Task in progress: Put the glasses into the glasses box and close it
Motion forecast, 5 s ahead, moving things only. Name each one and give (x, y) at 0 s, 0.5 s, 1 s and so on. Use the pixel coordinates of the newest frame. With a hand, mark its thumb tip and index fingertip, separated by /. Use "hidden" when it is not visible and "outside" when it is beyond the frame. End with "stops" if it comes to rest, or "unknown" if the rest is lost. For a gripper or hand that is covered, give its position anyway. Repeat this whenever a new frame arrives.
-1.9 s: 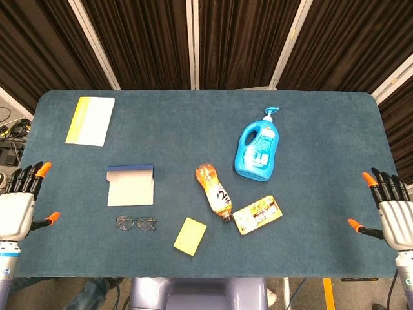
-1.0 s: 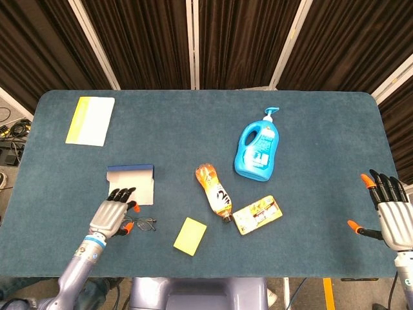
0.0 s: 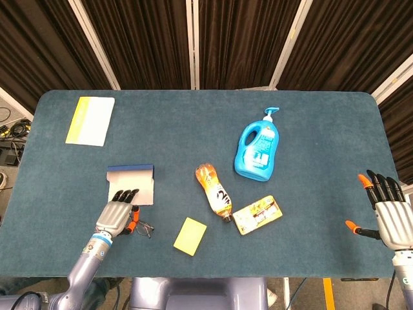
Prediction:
thin black-framed glasses: (136, 225) (133, 204) (125, 183) (127, 179) stops
left robot hand: (134, 222)/(136, 220) (129, 204)/(131, 202) (121, 185)/(122, 182) (125, 180)/(126, 178) (129, 181)/(131, 174) (129, 186)/(130, 151) (126, 201)/(129, 176) (127, 207)/(131, 191) stops

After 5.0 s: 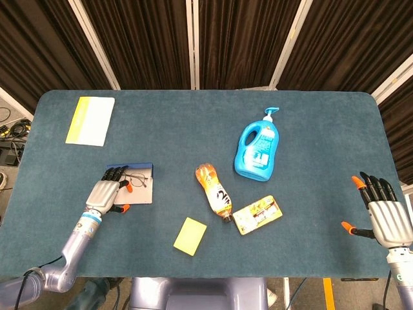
thin black-framed glasses: (130, 178) (131, 173) (130, 174) (132, 181) (129, 187) (127, 194) hidden hidden hidden hidden hidden
blue glasses box: (130, 183) (130, 175) (130, 173) (131, 182) (128, 187) (125, 194) stops
left robot hand: (129, 205)/(131, 192) (125, 192)/(130, 187) (125, 187)/(130, 181) (123, 188)/(126, 186) (116, 192)/(119, 191) (114, 196)/(118, 193) (120, 192)/(124, 188) (123, 197)/(130, 166) (121, 204)/(133, 164) (120, 206)/(133, 181) (123, 206)/(130, 188)

